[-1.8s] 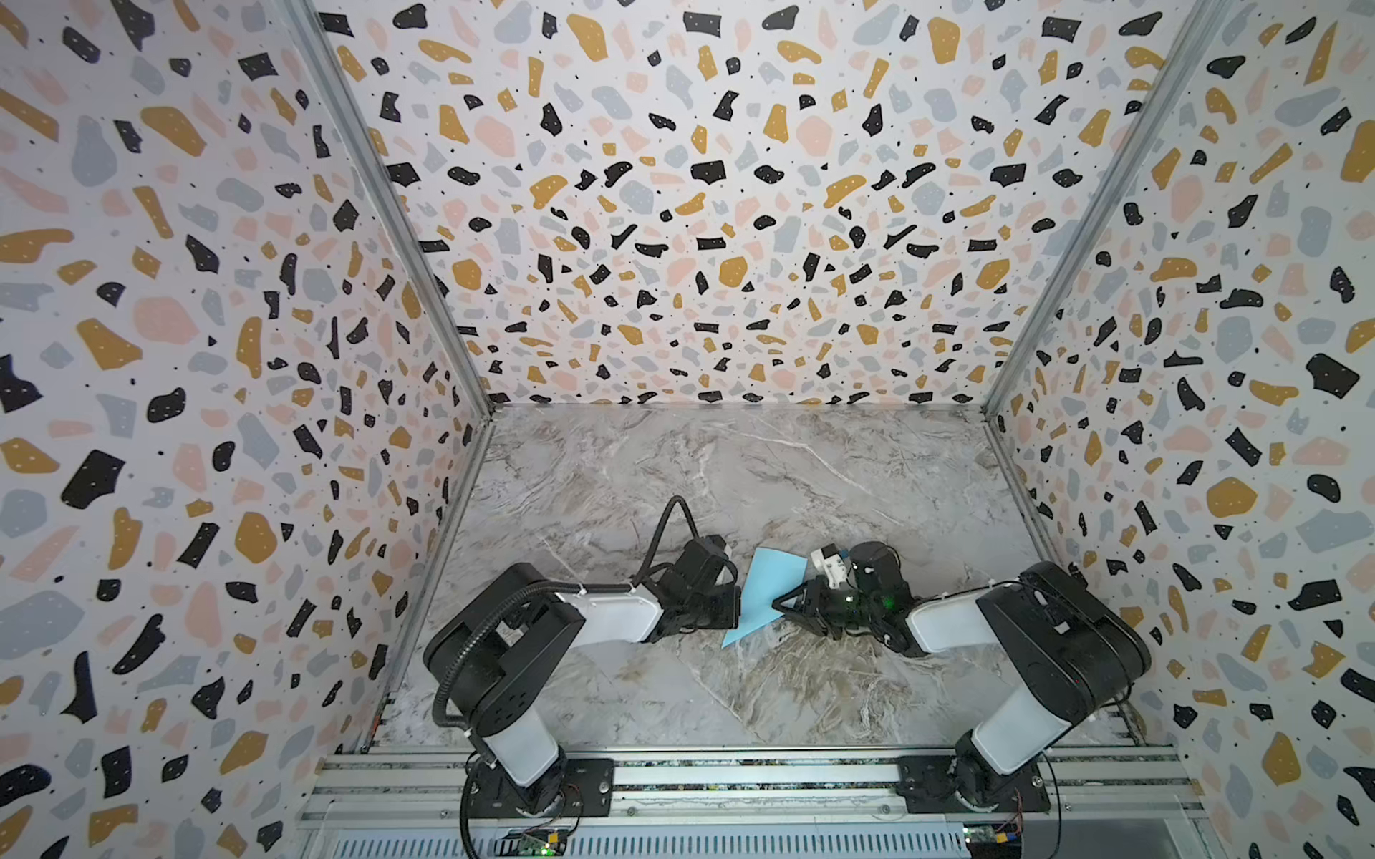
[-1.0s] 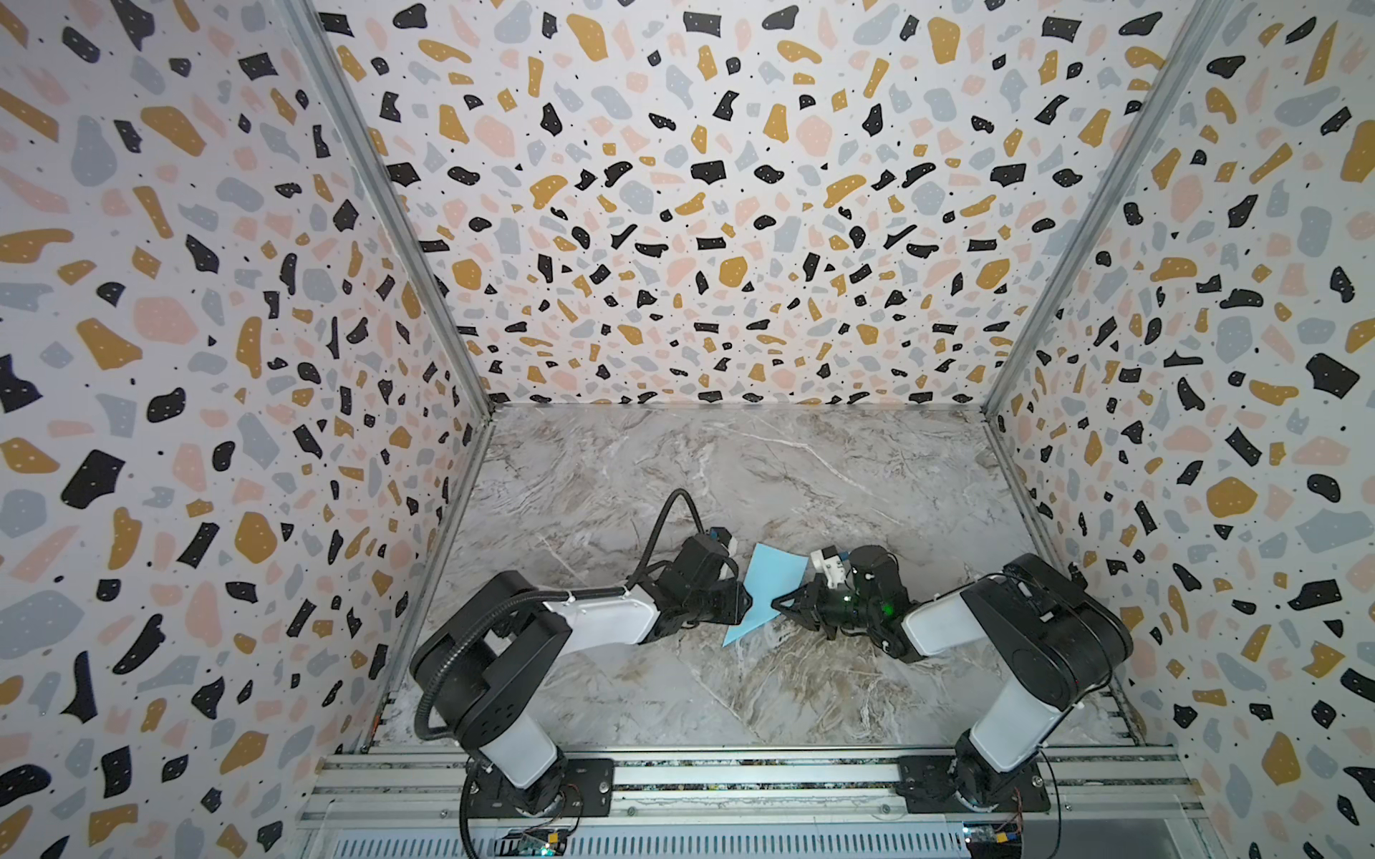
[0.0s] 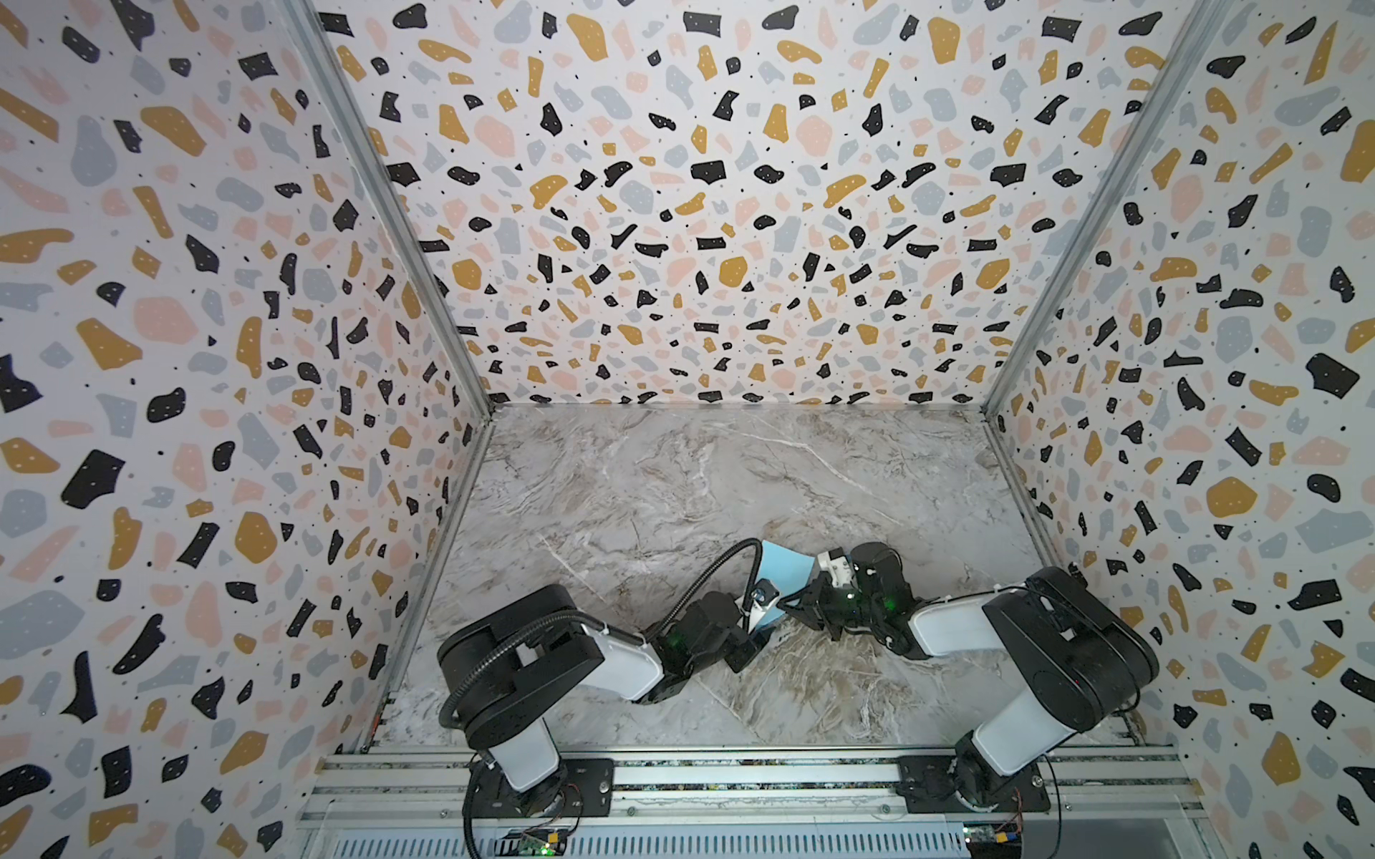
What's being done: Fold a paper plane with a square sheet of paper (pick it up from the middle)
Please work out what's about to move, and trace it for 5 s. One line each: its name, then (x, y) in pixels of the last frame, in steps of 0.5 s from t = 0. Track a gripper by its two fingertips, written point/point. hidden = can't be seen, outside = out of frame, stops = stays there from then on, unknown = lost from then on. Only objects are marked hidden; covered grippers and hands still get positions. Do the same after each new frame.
robot's left gripper: (755, 605)/(774, 628) (758, 608)/(770, 625) (763, 605)/(773, 618) (765, 611)/(770, 618) (772, 612)/(775, 616) (775, 617)/(775, 617) stops
robot's right gripper: (778, 603)/(778, 603) (775, 598)/(775, 599) (775, 599)/(775, 600) (773, 597)/(776, 603) (774, 600)/(776, 604) (781, 583)/(792, 602) (824, 561)/(837, 580) (825, 570)/(840, 587) (813, 579)/(827, 591) (787, 597)/(797, 603) (774, 607)/(782, 612)

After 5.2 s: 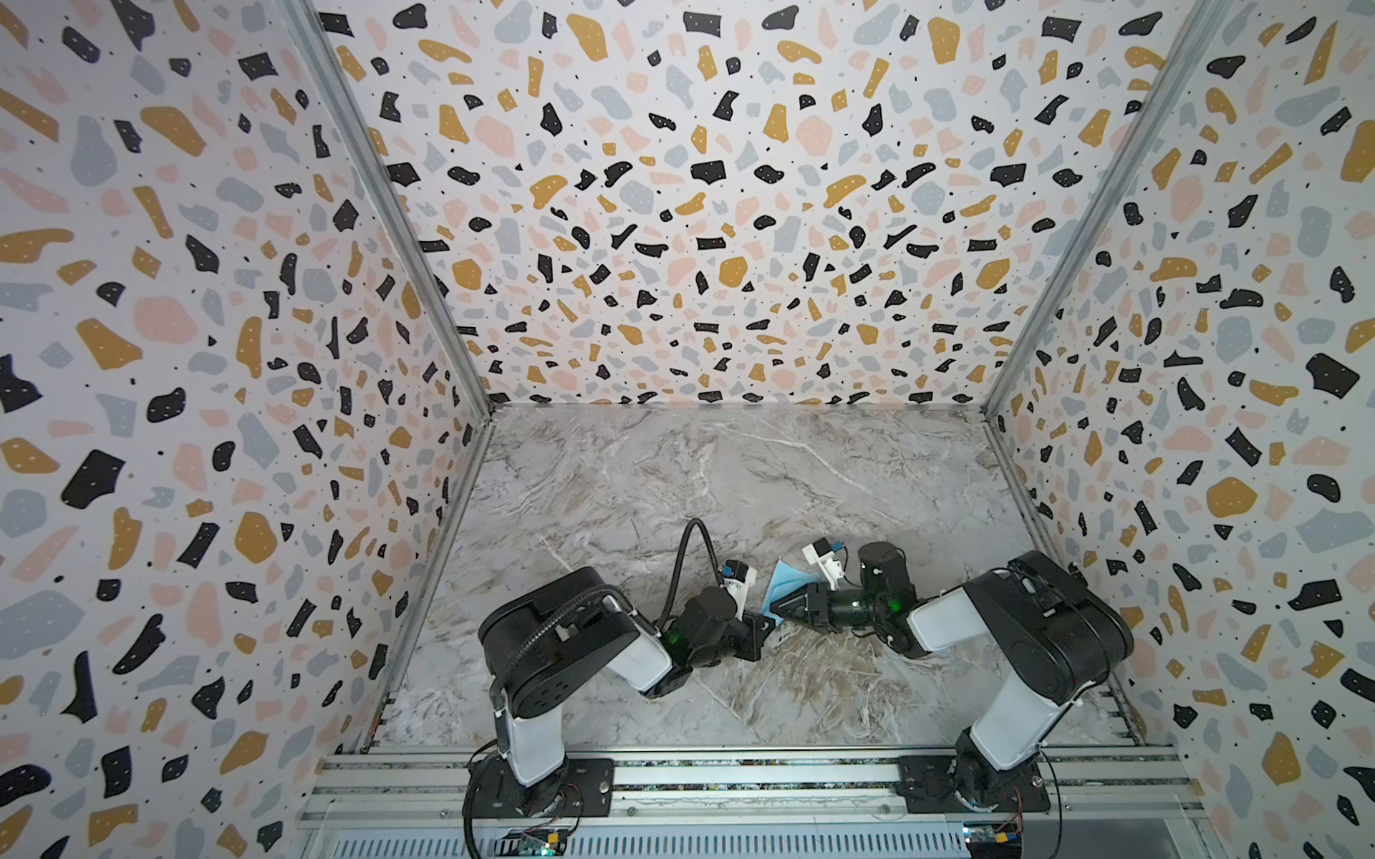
robot's left gripper: (773, 622)/(773, 622) (773, 621)/(773, 621) (771, 623)/(776, 623) (764, 629)/(767, 629) (767, 627)/(768, 628) (768, 628)/(768, 628) (765, 628)/(769, 628) (757, 635)/(760, 635) (748, 640)/(752, 641) (770, 615)/(770, 615) (764, 634)/(764, 634)

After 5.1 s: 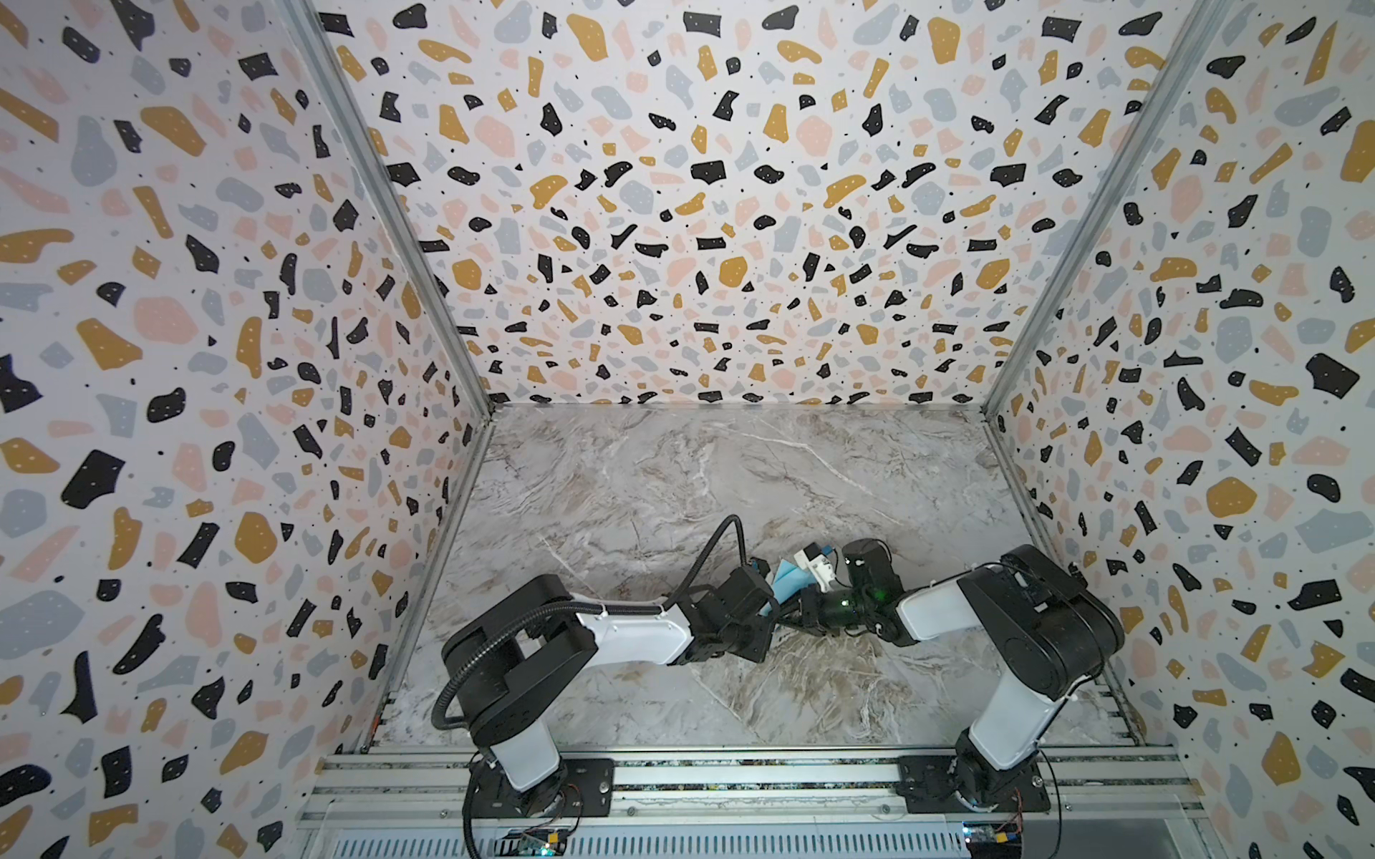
robot's left gripper: (764, 634)/(764, 634) (764, 639)/(764, 639) (761, 647)/(761, 647) (751, 660)/(751, 660) (752, 619)/(752, 619) (759, 630)/(759, 630) stops
robot's right gripper: (773, 614)/(777, 617) (772, 614)/(777, 617) (772, 614)/(777, 616) (772, 614)/(777, 617) (764, 615)/(769, 618) (763, 614)/(769, 617) (772, 600)/(777, 602) (781, 586)/(788, 588) (797, 570)/(822, 572) stops

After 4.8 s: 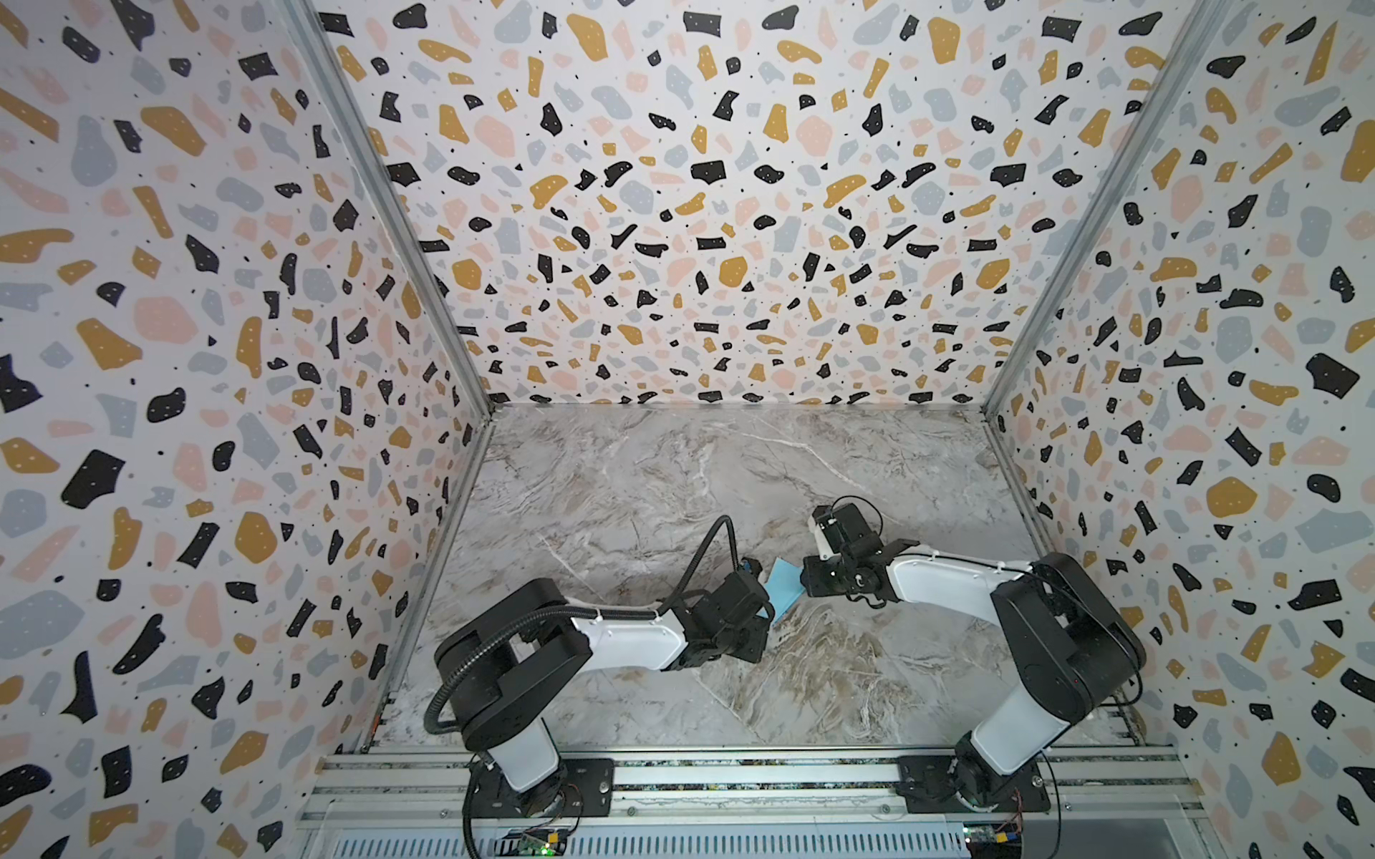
robot's left gripper: (760, 634)/(760, 634) (772, 620)/(772, 620) (772, 615)/(772, 615) (773, 617)/(773, 617) (774, 617)/(774, 617) (774, 617)/(774, 617) (774, 616)/(774, 616) (792, 603)/(792, 603) stops
robot's right gripper: (800, 578)/(813, 577) (800, 576)/(813, 575) (799, 576)/(812, 575) (797, 575)/(808, 576) (781, 587)/(786, 588) (789, 585)/(794, 586) (793, 586)/(799, 587) (794, 585)/(799, 586) (790, 576)/(794, 577) (789, 578)/(793, 580) (801, 576)/(805, 577)

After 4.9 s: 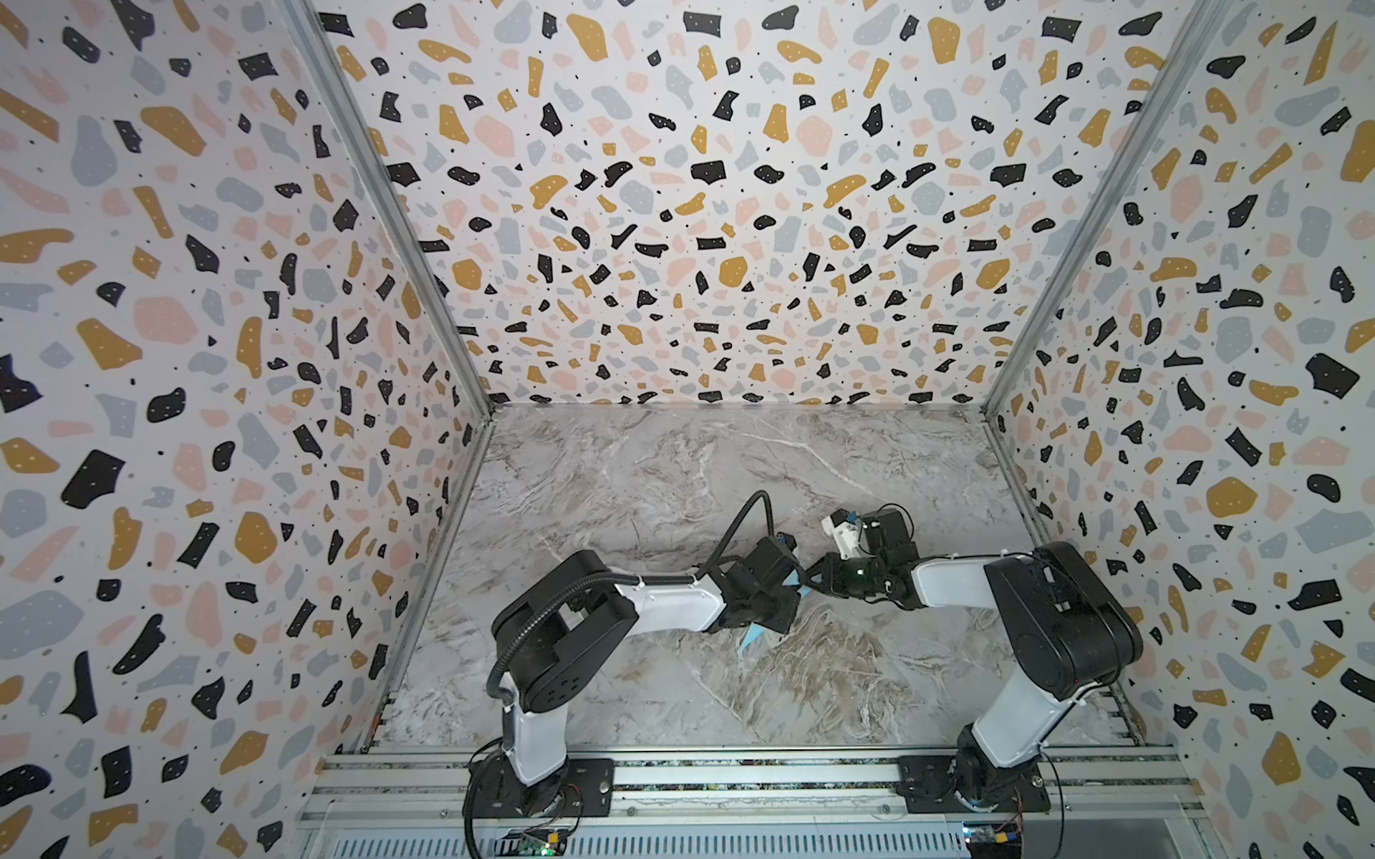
robot's left gripper: (789, 608)/(789, 608) (783, 597)/(783, 597) (778, 605)/(778, 605) (779, 606)/(779, 606) (779, 606)/(779, 606) (779, 606)/(779, 606) (787, 582)/(801, 586) (693, 545)/(735, 548) (647, 552)/(695, 554) stops
robot's right gripper: (802, 576)/(805, 577) (802, 580)/(805, 581) (824, 583)/(826, 583) (822, 570)/(824, 570) (804, 595)/(805, 595) (837, 572)/(838, 572) (835, 558)/(845, 561) (823, 573)/(845, 580) (773, 589)/(802, 602) (790, 603)/(806, 612) (795, 605)/(795, 606)

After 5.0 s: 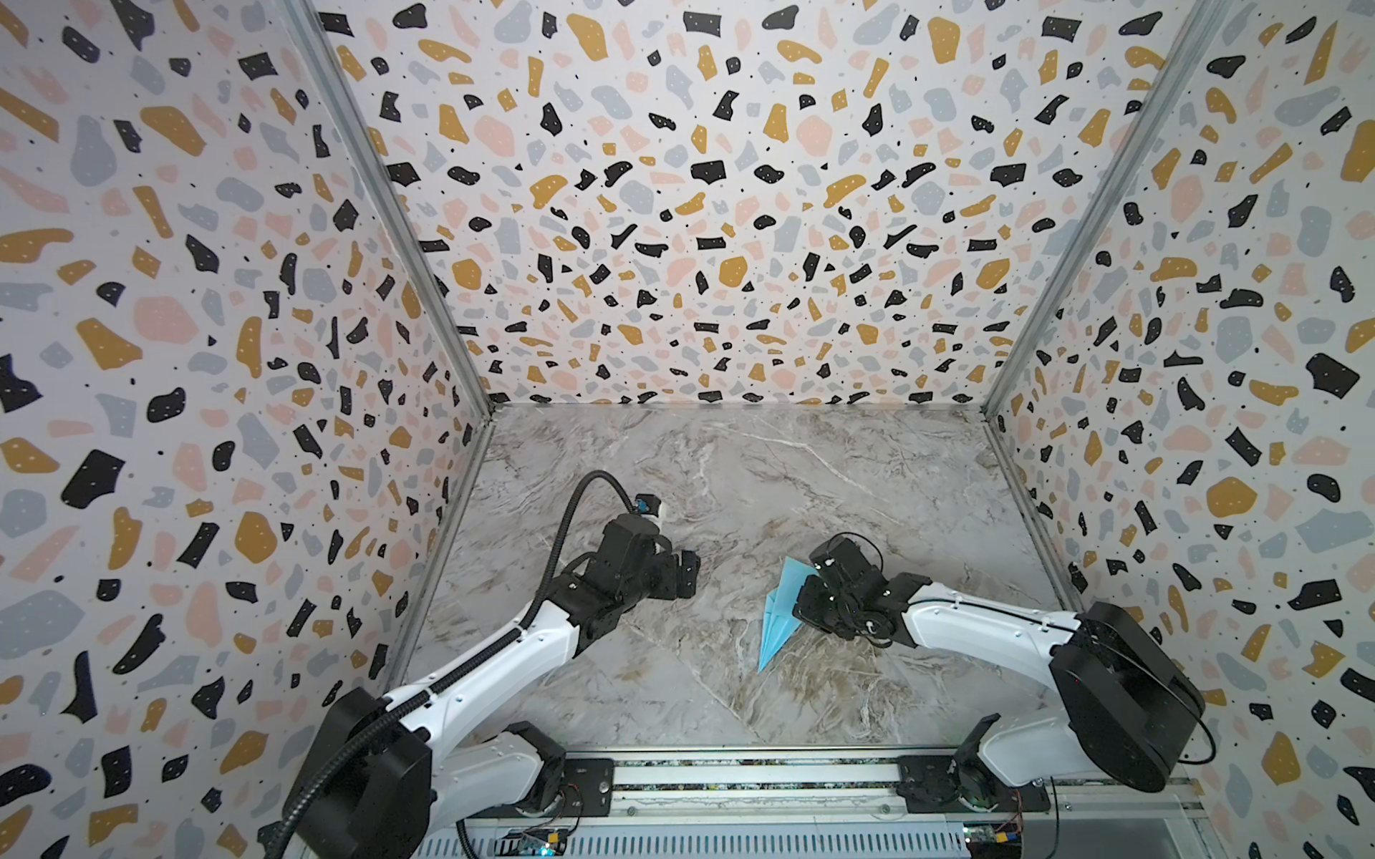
light blue folded paper: (786, 603) (761, 583) (746, 576) (746, 579) (746, 582) (747, 584) (748, 584) (731, 589) (710, 595) (697, 594) (710, 571)
robot's left gripper: (650, 556)/(698, 560) (680, 552)/(721, 551) (716, 589)/(742, 585) (729, 598)/(748, 594) (732, 602)/(757, 598) (738, 602)/(752, 600) (743, 598)/(745, 598) (723, 585)/(723, 585) (688, 592)/(693, 593) stops
robot's right gripper: (797, 608)/(797, 608) (762, 568)/(762, 568) (760, 575)/(760, 575) (760, 576)/(760, 576) (760, 580)/(760, 580) (759, 580)/(760, 581) (763, 570)/(772, 577) (792, 555)/(809, 562) (797, 560)/(816, 568) stops

